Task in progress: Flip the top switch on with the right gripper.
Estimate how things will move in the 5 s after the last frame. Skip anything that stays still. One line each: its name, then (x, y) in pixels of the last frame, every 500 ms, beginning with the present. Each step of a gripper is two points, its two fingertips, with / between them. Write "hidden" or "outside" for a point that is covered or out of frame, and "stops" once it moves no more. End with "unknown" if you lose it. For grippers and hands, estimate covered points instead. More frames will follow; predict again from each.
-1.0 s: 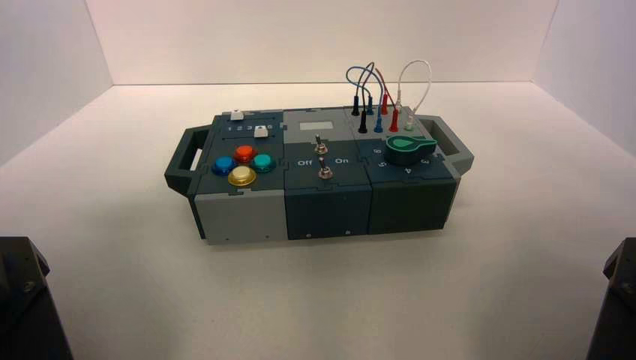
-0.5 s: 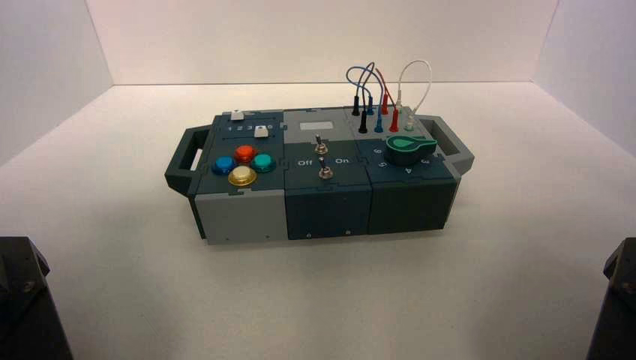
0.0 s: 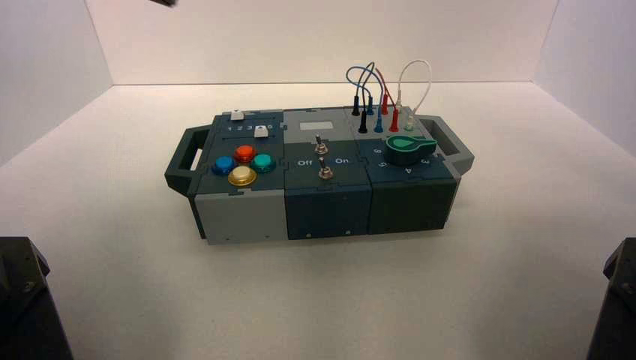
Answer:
left gripper: (170, 6)/(175, 4) outside (207, 59)/(213, 55) (192, 98)/(198, 95) (180, 121)/(186, 119) (184, 135)/(190, 133) (198, 151)/(203, 150) stops
right gripper: outside (487, 11)/(489, 17) (472, 33)/(475, 39) (454, 39)/(458, 45) (444, 44)/(448, 50) (431, 48)/(435, 55) (413, 54)/(417, 60) (372, 63)/(377, 68) (342, 79)/(347, 83) (321, 95)/(326, 98) (306, 118)/(311, 121)

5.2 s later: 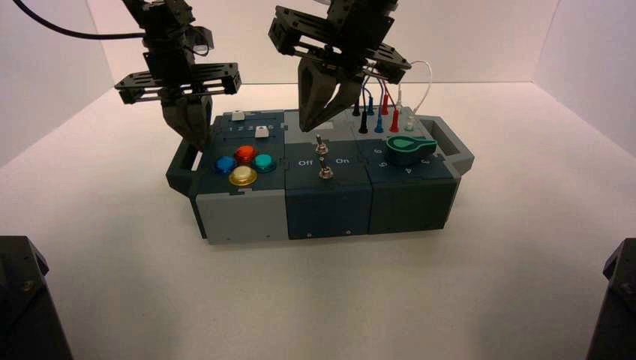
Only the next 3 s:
right gripper: (301, 129)/(306, 132) (293, 136)/(298, 138) (292, 150)/(297, 152) (294, 153)/(299, 154) (299, 149)/(304, 150) stops

